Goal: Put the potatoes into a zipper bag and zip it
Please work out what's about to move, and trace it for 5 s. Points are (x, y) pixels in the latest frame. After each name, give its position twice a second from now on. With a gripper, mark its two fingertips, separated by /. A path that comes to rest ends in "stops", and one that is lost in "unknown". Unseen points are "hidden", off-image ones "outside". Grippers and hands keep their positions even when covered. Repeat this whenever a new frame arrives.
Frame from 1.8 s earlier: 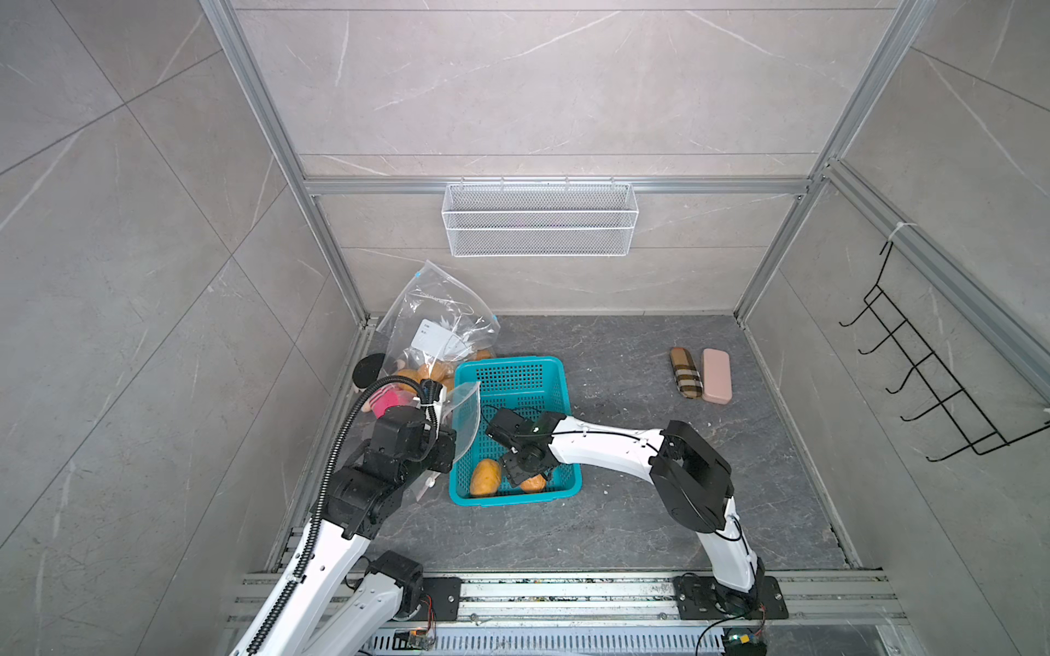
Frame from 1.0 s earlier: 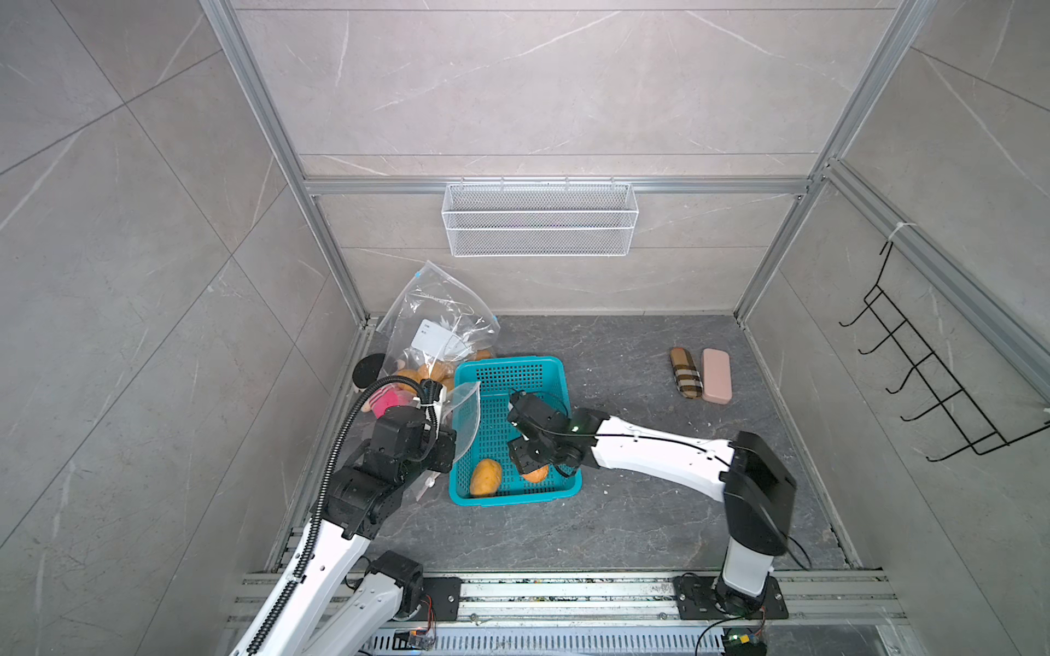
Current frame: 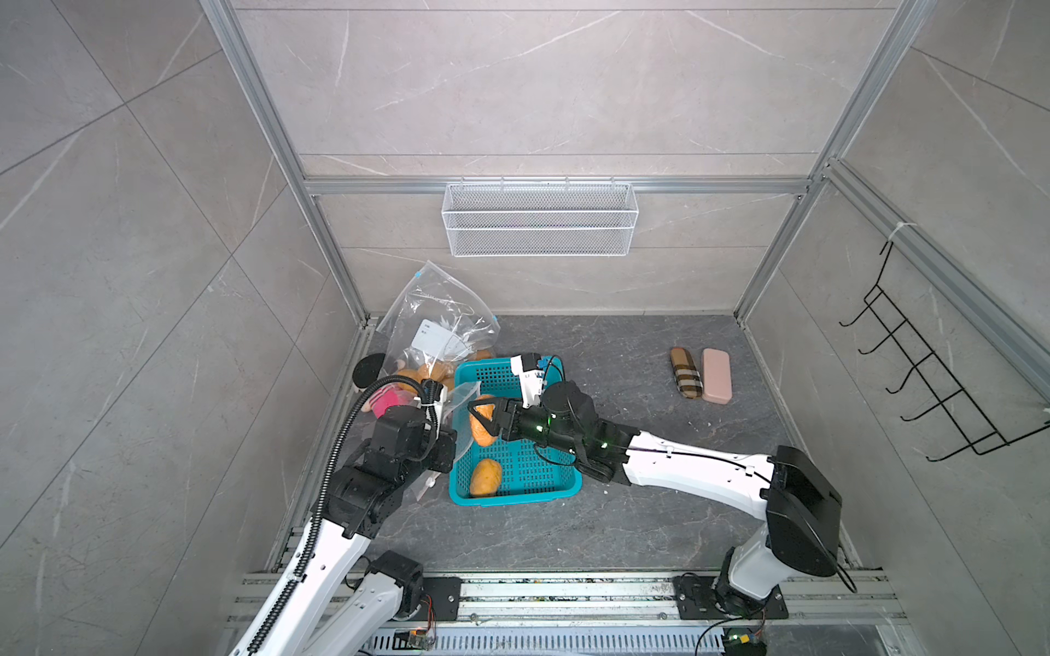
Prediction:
orange potato: (484, 421) (472, 412) (466, 412) (479, 413) (483, 412) (472, 412) (467, 415) (454, 431) (436, 454) (421, 472) (414, 461)
clear zipper bag: (436, 443) (411, 440) (395, 447) (417, 452) (430, 449) (431, 448) (429, 449) (427, 449) (429, 449) (429, 448) (412, 441)
robot's left gripper: (446, 428)/(446, 429) (408, 429)/(409, 429) (319, 448)/(320, 448) (442, 442)/(442, 443) (454, 431)/(454, 431) (453, 427)/(454, 427) (453, 425)/(453, 425) (453, 425)/(453, 425) (452, 425)/(453, 425) (443, 430)/(443, 430) (355, 409)/(356, 409)
robot's right gripper: (470, 405)/(485, 405) (456, 391)/(469, 394) (451, 395)/(463, 397) (468, 398)/(482, 398) (467, 395)/(483, 395) (461, 392)/(478, 395) (459, 394)/(477, 398) (457, 394)/(479, 398) (463, 393)/(487, 392) (532, 396)/(561, 389) (567, 417)/(597, 410)

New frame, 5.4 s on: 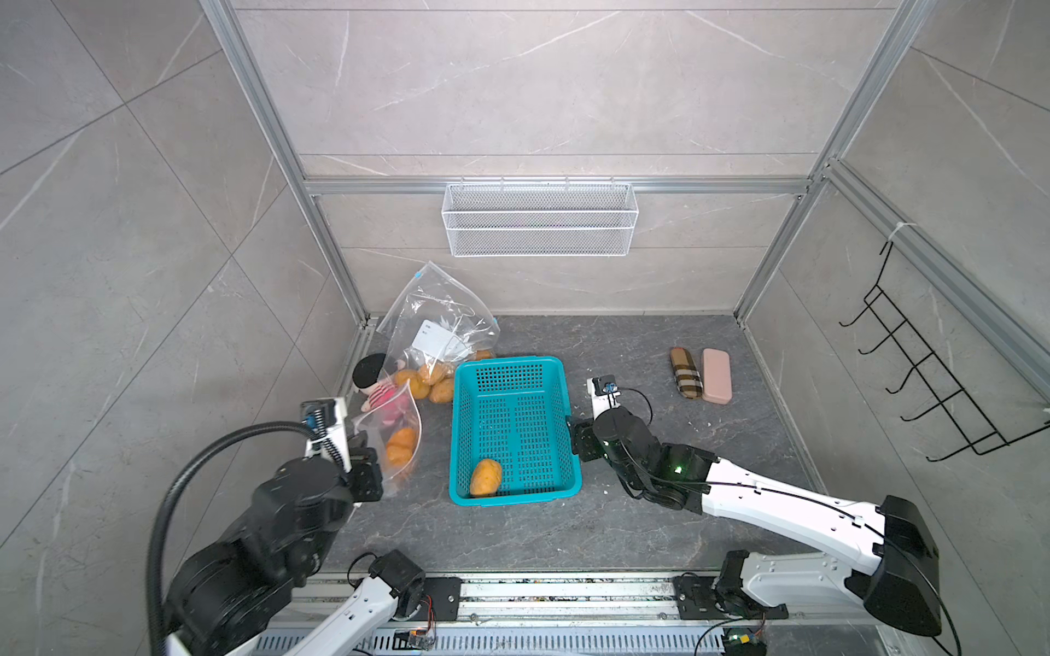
orange potato: (402, 441) (426, 502) (424, 504) (421, 507) (417, 510) stops
orange potato: (486, 477) (486, 477) (486, 477) (486, 478) (486, 479) (492, 477) (505, 469) (536, 440) (534, 427) (499, 431) (468, 446)
orange-brown potato: (397, 456) (408, 509) (403, 510) (400, 512) hidden hidden hidden hidden hidden hidden hidden
clear zipper bag: (389, 433) (419, 469) (433, 470) stops
robot's left gripper: (362, 435)/(363, 435) (423, 445)/(424, 445) (443, 443)/(443, 443) stops
robot's right gripper: (567, 418)/(596, 411) (536, 430)/(561, 421) (491, 455)/(515, 448) (478, 468)/(504, 464) (473, 470)/(498, 468) (472, 472)/(494, 469) (493, 459)/(515, 454) (533, 431)/(555, 424) (527, 421)/(546, 411) (489, 424)/(506, 416) (460, 440)/(477, 431)

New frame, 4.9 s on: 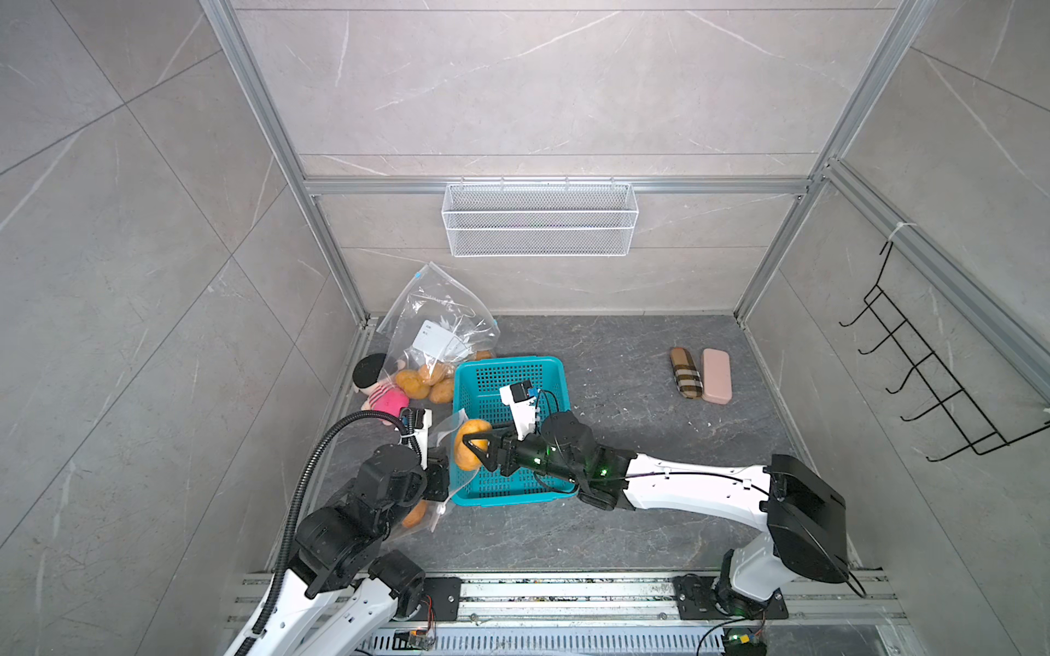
orange potato: (412, 513) (411, 513) (409, 513) (410, 505) (455, 413) (497, 462) (507, 481) (509, 482) (509, 482) (511, 479) (516, 472)
orange potato: (472, 444) (451, 453) hidden (410, 489) (450, 389) (517, 440) (535, 469) (535, 472) (535, 472) (535, 468) (536, 456)
orange-brown potato: hidden hidden hidden (390, 515) (435, 426) (475, 462) (482, 479) (491, 481) (491, 481) (493, 477) (497, 470)
clear zipper bag: (428, 476) (427, 477) (427, 477) (428, 471) (436, 390) (500, 440) (517, 466) (520, 471) (518, 474) (520, 469) (522, 454)
robot's left gripper: (443, 450)/(443, 450) (443, 450)/(443, 450) (444, 450)/(444, 450) (443, 449)/(443, 449) (410, 357)/(411, 357) (511, 401)/(511, 402) (519, 449)/(520, 449) (516, 458)/(517, 458) (515, 460)/(516, 460) (515, 461)/(515, 461) (483, 432)/(510, 461)
robot's right gripper: (464, 438)/(481, 429) (458, 440)/(479, 431) (459, 440)/(481, 431) (499, 426)/(523, 405) (529, 424)/(554, 401) (557, 423)/(583, 397) (564, 455)/(583, 421) (580, 457)/(586, 416) (564, 451)/(557, 419) (559, 440)/(558, 437) (568, 415)/(568, 413)

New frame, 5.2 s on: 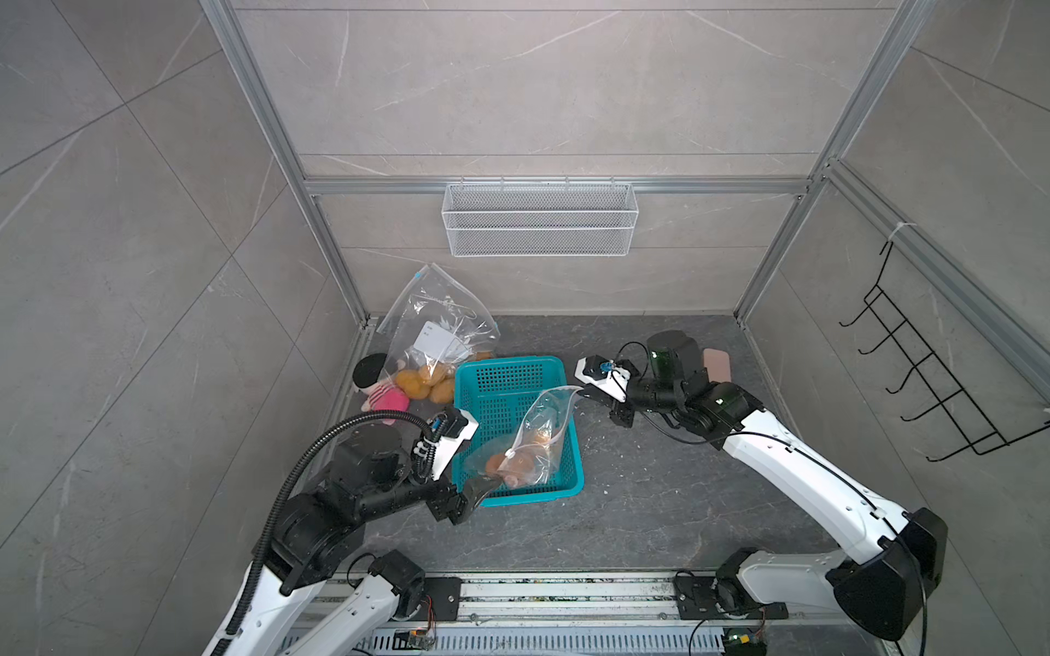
robot's left gripper: (472, 444)/(500, 479) (491, 453)/(512, 477) (504, 457)/(507, 461) (486, 426)/(487, 426) (486, 456)/(487, 456) (495, 462)/(495, 463) stops
robot's right gripper: (578, 392)/(578, 391) (576, 390)/(576, 389) (576, 392)/(576, 391) (583, 393)/(583, 392) (584, 414)/(589, 398) (588, 433)/(590, 396) (577, 419)/(580, 378) (535, 429)/(538, 390) (524, 474)/(517, 432) (510, 464)/(505, 428) (504, 461)/(500, 440)

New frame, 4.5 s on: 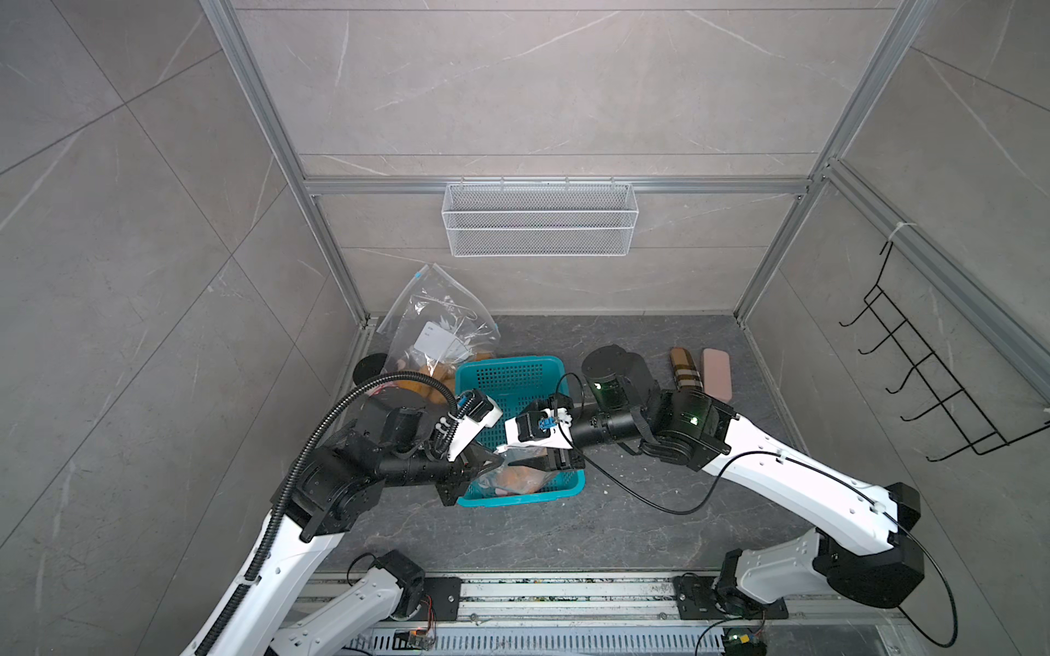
robot's left gripper: (500, 462)/(500, 463) (501, 464)/(502, 465) (503, 467)/(503, 468) (478, 474)/(497, 507) (480, 451)/(495, 477) (493, 456)/(497, 465) (492, 456)/(492, 456) (484, 440)/(485, 441) (487, 448)/(488, 449) stops
robot's right gripper: (510, 464)/(505, 428) (504, 461)/(500, 440) (502, 455)/(501, 449) (503, 456)/(501, 450) (503, 456)/(502, 450) (502, 457)/(501, 451) (500, 453)/(499, 447) (492, 437)/(492, 431) (500, 443)/(499, 437) (507, 445)/(506, 440) (519, 446)/(519, 440)

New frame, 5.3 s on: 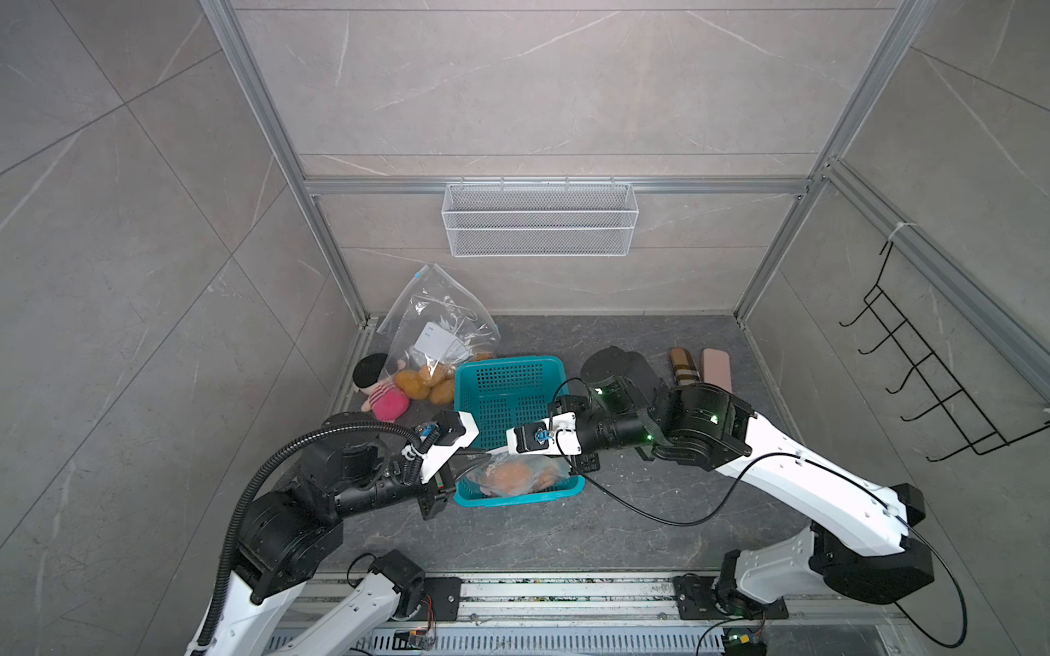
robot's right gripper: (525, 446)/(524, 440) (538, 447)/(538, 441) (550, 447)/(549, 441) (559, 448)/(559, 442) (565, 446)/(565, 441) (571, 445)/(570, 439) (577, 440)/(576, 435) (583, 440)/(583, 434) (590, 434)/(590, 429) stops

